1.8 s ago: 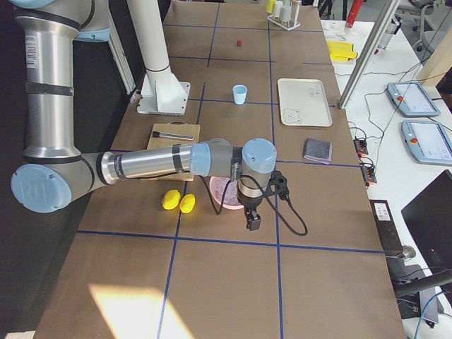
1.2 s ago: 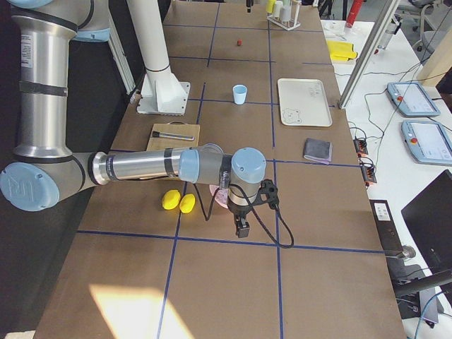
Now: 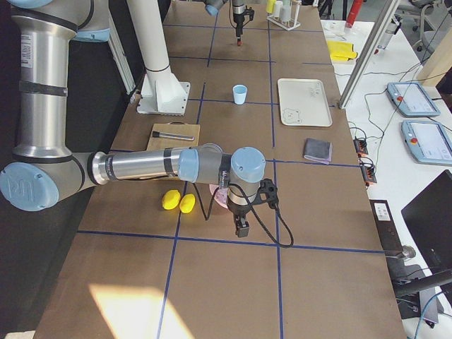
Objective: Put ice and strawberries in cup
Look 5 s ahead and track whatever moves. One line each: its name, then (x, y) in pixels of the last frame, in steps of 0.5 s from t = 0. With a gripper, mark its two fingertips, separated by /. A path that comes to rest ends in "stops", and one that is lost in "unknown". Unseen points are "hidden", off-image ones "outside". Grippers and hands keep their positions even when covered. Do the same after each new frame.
red strawberry: (239, 43) (239, 43) (239, 44) (239, 44) (238, 43) (237, 42) (237, 36) (238, 32) (242, 48) (244, 66) (244, 80)
robot's left gripper: (240, 36)/(238, 42) (241, 39)/(239, 46) (241, 41)/(239, 47) (240, 44)/(239, 46) (240, 44)/(239, 46) (240, 42)/(239, 44) (239, 35)/(238, 36) (242, 32)/(242, 34) (243, 45)/(243, 46) (251, 69)/(252, 72) (247, 82)/(247, 85)

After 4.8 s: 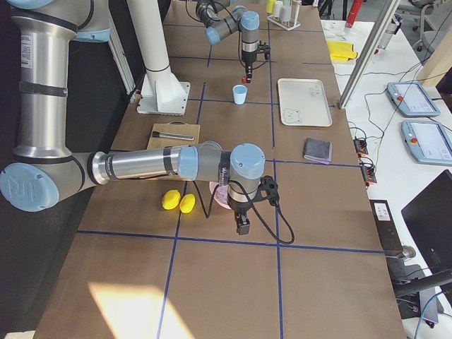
robot's left gripper: (248, 81)/(249, 83) (245, 84)/(245, 86) (245, 80)/(245, 88) (245, 76)/(245, 86) (255, 52)/(252, 61) (263, 23)/(259, 30) outside/(256, 5) outside outside stops

